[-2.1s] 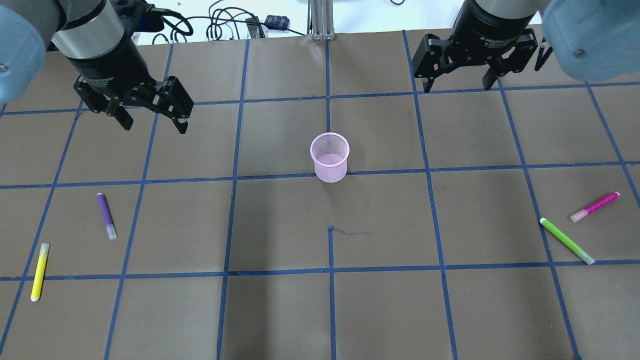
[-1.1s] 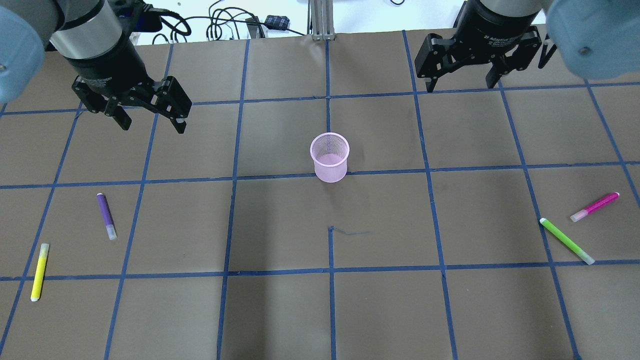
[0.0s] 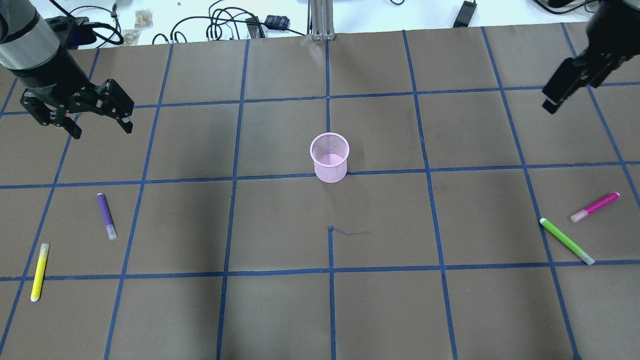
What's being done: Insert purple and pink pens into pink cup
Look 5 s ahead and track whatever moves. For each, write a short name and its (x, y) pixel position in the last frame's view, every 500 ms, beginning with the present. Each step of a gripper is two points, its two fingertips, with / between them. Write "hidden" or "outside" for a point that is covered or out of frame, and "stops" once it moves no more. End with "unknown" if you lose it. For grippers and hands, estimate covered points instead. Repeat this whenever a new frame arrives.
purple pen: (106, 216) (106, 216) (106, 216) (106, 216) (106, 216) (106, 216) (106, 216) (100, 210) (93, 203) (86, 195) (82, 182)
pink pen: (595, 207) (595, 207) (595, 207) (595, 207) (595, 207) (595, 207) (595, 207) (595, 207) (595, 207) (595, 205) (598, 188)
robot's left gripper: (82, 136)/(130, 131) (65, 155)/(108, 146) (64, 174)/(103, 164) (71, 188)/(108, 179) (77, 194)/(110, 186) (87, 199)/(112, 192) (93, 201)/(112, 196) (97, 203)/(112, 198) (98, 198)/(104, 196) (83, 171)/(90, 169) (76, 144)/(84, 143)
robot's right gripper: (547, 109)/(588, 85) (620, 135)/outside outside outside outside/(624, 175) (630, 204)/(605, 175) (623, 210)/(600, 182) (620, 209)/(602, 187) (617, 209)/(601, 188) (611, 203)/(604, 195) (612, 200)/(607, 194)

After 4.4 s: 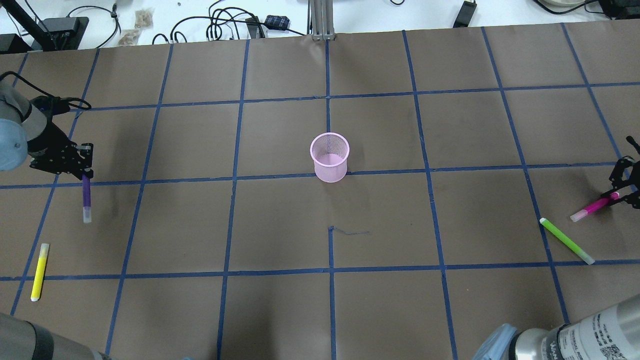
purple pen: (87, 197) (83, 184) (79, 171) (78, 166) (80, 165) (82, 164) (83, 165) (83, 165) (84, 161) (85, 154) (133, 131)
pink pen: (595, 207) (597, 191) (600, 175) (565, 145) (483, 124) (406, 114) (363, 115) hidden hidden (333, 154) (333, 154)
robot's left gripper: (85, 177)/(92, 176) (77, 146)/(84, 145) (76, 142)/(83, 141) (77, 143)/(85, 142) (79, 143)/(87, 142) (81, 141)/(89, 140) (83, 142)/(90, 141) (83, 142)/(90, 141) (84, 143)/(91, 142) (82, 138)/(90, 137) (120, 104)/(128, 103)
robot's right gripper: (612, 204)/(603, 193) (611, 201)/(606, 195) (625, 182)/(620, 175) (590, 140)/(586, 133) (501, 118)/(498, 111) (428, 108)/(425, 100) (380, 113)/(378, 106) (362, 133)/(360, 126) (357, 141)/(354, 131) (365, 143)/(355, 106) (400, 119)/(398, 77)

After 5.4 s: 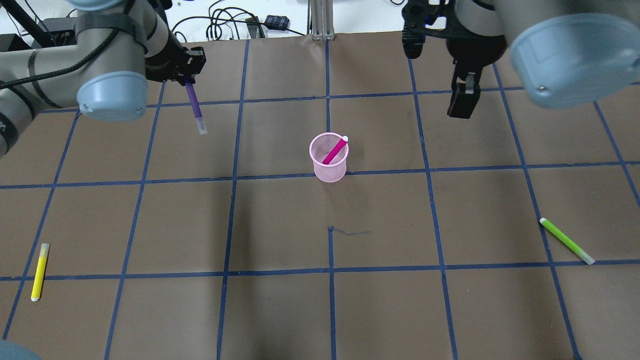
purple pen: (195, 106) (250, 98) (297, 107) (313, 120) (323, 133) (324, 144) hidden hidden hidden (319, 157) (319, 157)
robot's left gripper: (186, 82)/(193, 80) (239, 72)/(246, 69) (283, 84)/(290, 81) (303, 94)/(309, 90) (309, 110)/(316, 107) (310, 119)/(317, 116) (313, 124)/(320, 122) (303, 126)/(333, 114) (289, 111)/(325, 96) (247, 96)/(287, 82) (171, 103)/(215, 96)
robot's right gripper: (452, 113)/(458, 66) (475, 128)/(487, 80) (447, 106)/(491, 77) (434, 108)/(488, 100) (444, 111)/(500, 108) (455, 110)/(512, 107) stops

